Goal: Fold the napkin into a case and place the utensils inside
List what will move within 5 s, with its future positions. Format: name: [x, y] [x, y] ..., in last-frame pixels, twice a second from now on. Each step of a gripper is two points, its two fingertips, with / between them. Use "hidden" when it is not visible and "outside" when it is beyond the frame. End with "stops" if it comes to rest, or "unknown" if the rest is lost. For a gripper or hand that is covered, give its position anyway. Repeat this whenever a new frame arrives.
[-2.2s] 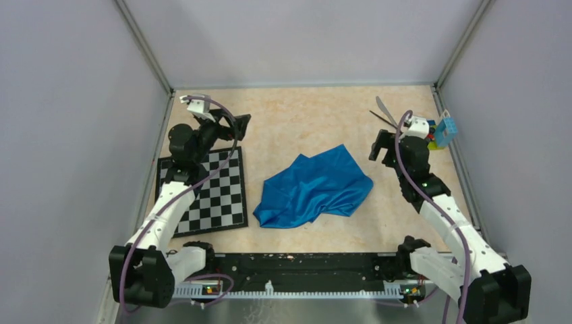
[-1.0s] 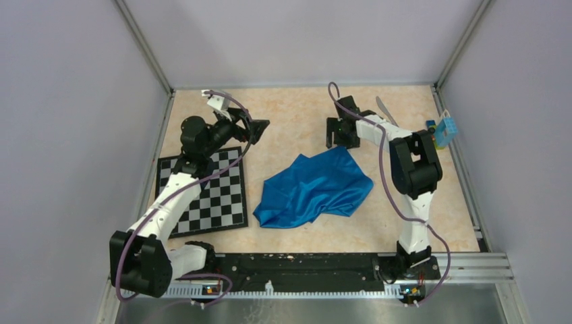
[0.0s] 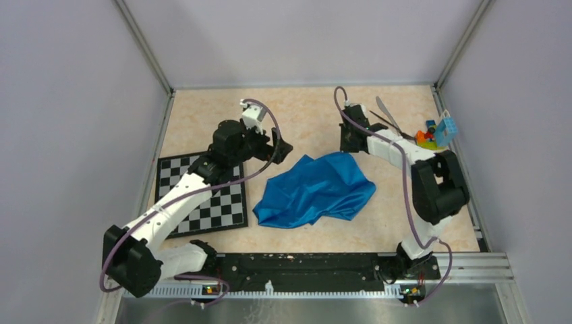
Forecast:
blue cloth napkin: [315, 191] [317, 188] [318, 189] [321, 189] [326, 179] [332, 163] [331, 182] [309, 171] [310, 161] [322, 163] [342, 167]
robot's left gripper: [272, 140]/[292, 147] [289, 202]/[298, 205] [282, 200]/[293, 203] [289, 193]/[293, 194] [289, 172]/[289, 172] [248, 159]/[248, 159] [262, 113]/[262, 113] [259, 105]/[262, 105] [249, 139]/[270, 138] [257, 170]/[276, 169] [265, 166]/[283, 164]
robot's right gripper: [346, 149]/[346, 149] [347, 152]/[347, 152] [348, 152]/[348, 152] [346, 153]/[347, 153] [358, 140]/[358, 140] [421, 127]/[421, 127] [414, 92]/[414, 92] [360, 96]/[374, 98] [335, 154]/[353, 156] [334, 177]/[350, 182] [355, 166]/[373, 172]

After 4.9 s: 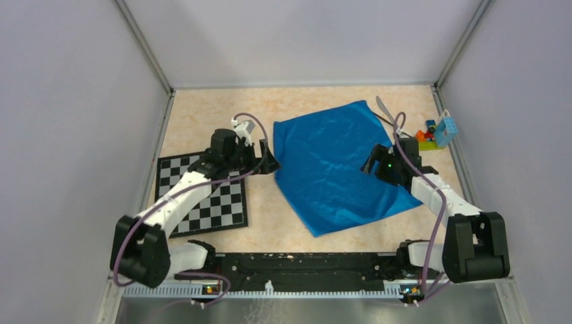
blue cloth napkin: [342, 167] [341, 167] [338, 166] [335, 165] [334, 164] [334, 163] [334, 162] [334, 161] [334, 161] [332, 165] [328, 172]
robot's left gripper: [263, 167]/[280, 166] [276, 158]/[293, 158] [252, 156]/[259, 155] [254, 165]/[272, 160] [238, 174]/[257, 170] [250, 185]/[267, 180] [298, 203]/[305, 201] [316, 210]/[324, 203] [320, 202]/[320, 202] [306, 216]/[306, 216] [273, 233]/[284, 226]
robot's right gripper: [361, 169]/[378, 177] [340, 164]/[354, 169] [337, 163]/[350, 167] [310, 201]/[326, 194] [308, 223]/[318, 211] [331, 183]/[342, 185] [329, 184]/[343, 182] [333, 187]/[347, 185] [335, 188]/[349, 186] [336, 187]/[350, 186] [344, 181]/[359, 184]

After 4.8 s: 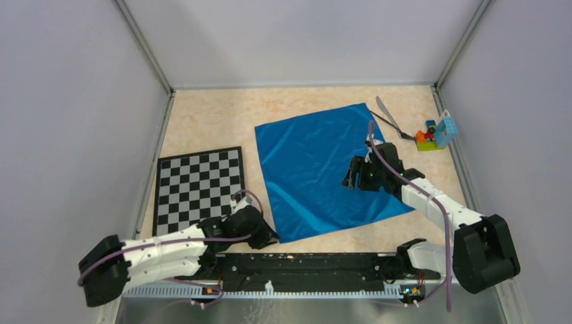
robot's left gripper: [277, 240]/[280, 237] [273, 194]/[291, 187] [274, 139]/[291, 131] [270, 135]/[285, 126] [267, 129]/[283, 121] [283, 135]/[298, 134] [281, 141]/[294, 143] [276, 139]/[288, 140] [272, 136]/[282, 136] stops
robot's right gripper: [342, 184]/[357, 185] [345, 155]/[362, 159] [341, 120]/[358, 125] [336, 116]/[352, 120] [333, 116]/[350, 119] [377, 164]/[397, 175] [398, 196]/[414, 206] [400, 198]/[412, 206] [398, 195]/[406, 200] [400, 196]/[400, 196] [397, 196]/[405, 201]

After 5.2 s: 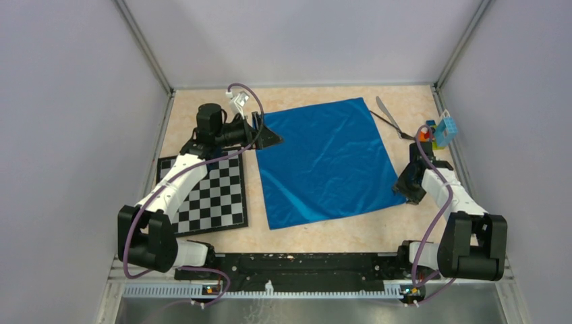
blue cloth napkin: [324, 164] [325, 164] [325, 164] [327, 165] [328, 166] [328, 166] [328, 166] [326, 164] [323, 160] [320, 168] [324, 186]
robot's left gripper: [271, 139]/[282, 139] [270, 138]/[282, 138] [268, 136]/[279, 136] [279, 150]/[296, 150] [273, 231]/[295, 220] [281, 228]/[288, 220] [276, 234]/[284, 225] [281, 234]/[287, 226] [285, 228]/[285, 228] [269, 166]/[269, 166] [243, 140]/[243, 140]
robot's right gripper: [397, 195]/[407, 202] [396, 196]/[406, 202] [399, 195]/[400, 196] [399, 195]/[399, 196] [404, 199]/[404, 199] [404, 193]/[404, 194] [402, 192]/[402, 193] [402, 192]/[402, 193] [396, 189]/[397, 189] [390, 147]/[391, 147] [423, 146]/[423, 146]

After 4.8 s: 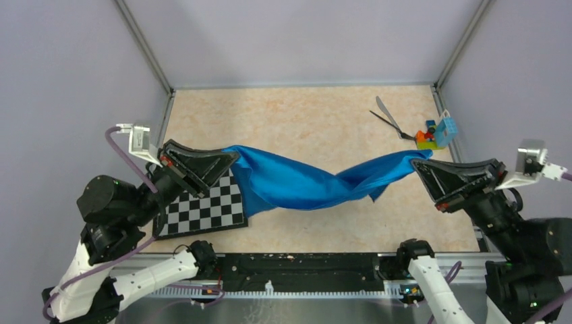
blue cloth napkin: [318, 182] [336, 194] [322, 165] [321, 141] [327, 149] [325, 174] [329, 171] [332, 170] [333, 180] stops
robot's left gripper: [240, 151]/[240, 151] [270, 110]/[270, 110] [265, 115]/[265, 115] [259, 95]/[259, 95] [197, 123]/[197, 123] [238, 82]/[238, 82] [274, 118]/[274, 118] [272, 124]/[272, 124] [272, 189]/[272, 189] [274, 204]/[274, 204] [271, 207]/[271, 207]
robot's right gripper: [414, 153]/[414, 153] [396, 116]/[396, 117] [380, 124]/[380, 124] [391, 107]/[391, 107] [457, 122]/[457, 122] [416, 100]/[416, 100] [380, 116]/[380, 116] [383, 137]/[383, 137] [397, 186]/[398, 186] [402, 196]/[402, 197] [399, 199]/[399, 199]

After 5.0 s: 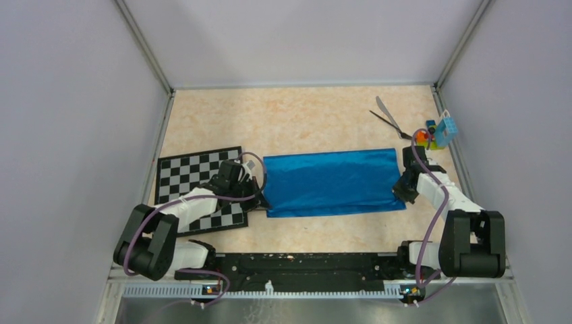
robot's left gripper: [271, 207]/[271, 207] [270, 209]/[270, 209] [270, 210]/[270, 210] [265, 202]/[276, 198] [274, 209]/[286, 205] [277, 198]/[290, 194] [278, 198]/[294, 192] [286, 169]/[299, 160] [276, 162]/[288, 152] [283, 149]/[295, 143] [276, 154]/[288, 145]
robot's right gripper: [399, 198]/[399, 199] [398, 201]/[398, 201] [395, 198]/[401, 203] [394, 184]/[411, 196] [382, 190]/[398, 201] [383, 179]/[402, 190] [381, 178]/[401, 189] [360, 142]/[373, 152] [375, 136]/[382, 147] [357, 128]/[368, 136] [332, 148]/[339, 157]

